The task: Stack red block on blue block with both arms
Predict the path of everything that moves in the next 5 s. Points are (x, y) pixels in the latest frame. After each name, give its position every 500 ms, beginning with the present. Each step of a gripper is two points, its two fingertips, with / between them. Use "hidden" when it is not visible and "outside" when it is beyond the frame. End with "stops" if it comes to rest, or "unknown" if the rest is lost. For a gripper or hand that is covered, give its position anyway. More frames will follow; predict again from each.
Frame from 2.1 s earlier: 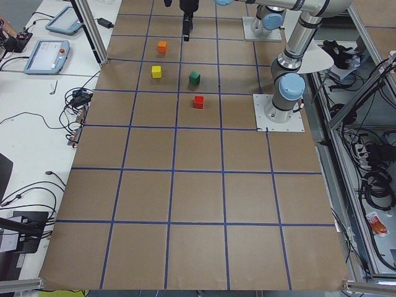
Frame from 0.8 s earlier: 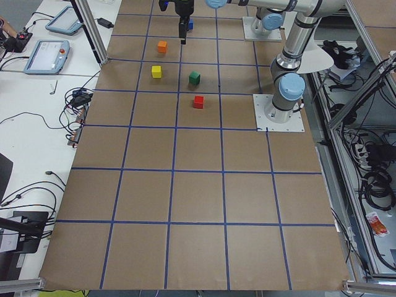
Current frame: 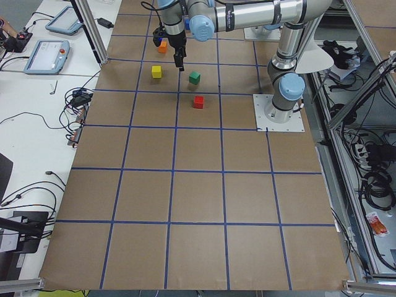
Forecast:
red block: (199, 102) (199, 102) (198, 102) (198, 102) (197, 103) (192, 89) (185, 71) (178, 53) (179, 57) stops
robot's left gripper: (182, 70)/(185, 57) (190, 87)/(192, 74) (196, 100)/(197, 88) (198, 108)/(200, 96) (199, 106)/(200, 99) (187, 93)/(189, 85) (179, 63)/(180, 56) (181, 55)/(182, 49) (183, 60)/(184, 54) (179, 59)/(182, 50) (172, 48)/(176, 38)

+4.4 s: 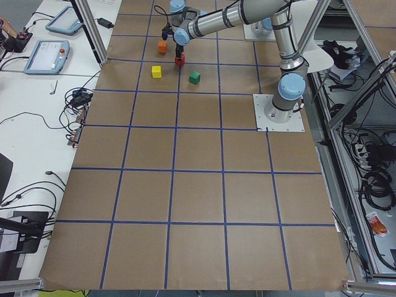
red block: (179, 59) (179, 59) (179, 59) (179, 59) (179, 59) (179, 59) (179, 59) (179, 59) (179, 56) (178, 48) hidden
robot's left gripper: (182, 61)/(184, 53) (174, 51)/(177, 41) (176, 43)/(180, 32) (185, 39)/(188, 27) (181, 47)/(184, 35) stops
robot's right gripper: outside outside (190, 1)/outside (180, 18)/(184, 11) (175, 38)/(180, 31) (175, 54)/(180, 46) (176, 60)/(181, 52) (179, 63)/(183, 55) (182, 63)/(185, 58) (180, 53)/(183, 48) (180, 24)/(182, 19)

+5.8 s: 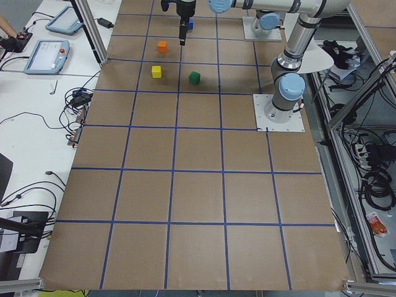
robot's right gripper: (187, 10)/(187, 6) (188, 12)/(187, 8) (189, 16)/(188, 11) (190, 18)/(189, 13) (192, 19)/(190, 15) (192, 19)/(191, 15) (192, 20)/(191, 15) (191, 20)/(190, 16) (191, 20)/(190, 14) (191, 19)/(189, 12) (190, 8)/(188, 0)

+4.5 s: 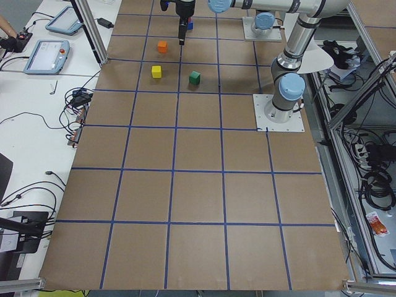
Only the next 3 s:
robot's right gripper: (191, 19)/(189, 12) (190, 8)/outside outside outside outside outside outside

